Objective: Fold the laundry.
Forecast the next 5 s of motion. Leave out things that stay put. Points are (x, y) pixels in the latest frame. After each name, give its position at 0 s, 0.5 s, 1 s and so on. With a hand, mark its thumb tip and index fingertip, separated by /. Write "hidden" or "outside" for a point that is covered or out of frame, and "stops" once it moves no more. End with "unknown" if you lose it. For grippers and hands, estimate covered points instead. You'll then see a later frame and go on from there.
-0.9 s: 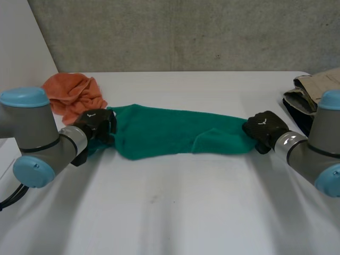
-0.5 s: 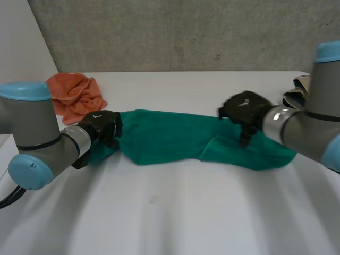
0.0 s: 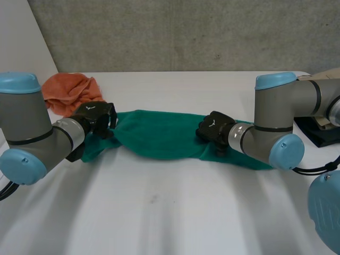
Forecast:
green towel: (183, 139) (185, 132) (191, 99) (207, 151) (207, 154) (199, 137) (191, 123) (186, 122) (180, 120) (176, 118) (174, 115)
left robot hand: (110, 136)/(113, 126) (106, 128)/(108, 119) (94, 86)/(95, 75) (115, 140)/(117, 131) (115, 181)/(134, 138) (124, 133)/(134, 106) (128, 99)/(131, 84) (113, 116)/(118, 100) (99, 134)/(105, 117) (91, 143)/(98, 125) (94, 139)/(100, 121)
right robot hand: (219, 153)/(200, 137) (242, 133)/(227, 117) (285, 61)/(278, 46) (282, 110)/(273, 98) (271, 131)/(263, 116) (269, 96)/(263, 82) (268, 72)/(263, 59) (267, 95)/(262, 81) (267, 117)/(261, 104) (264, 128)/(258, 115) (259, 122)/(253, 108)

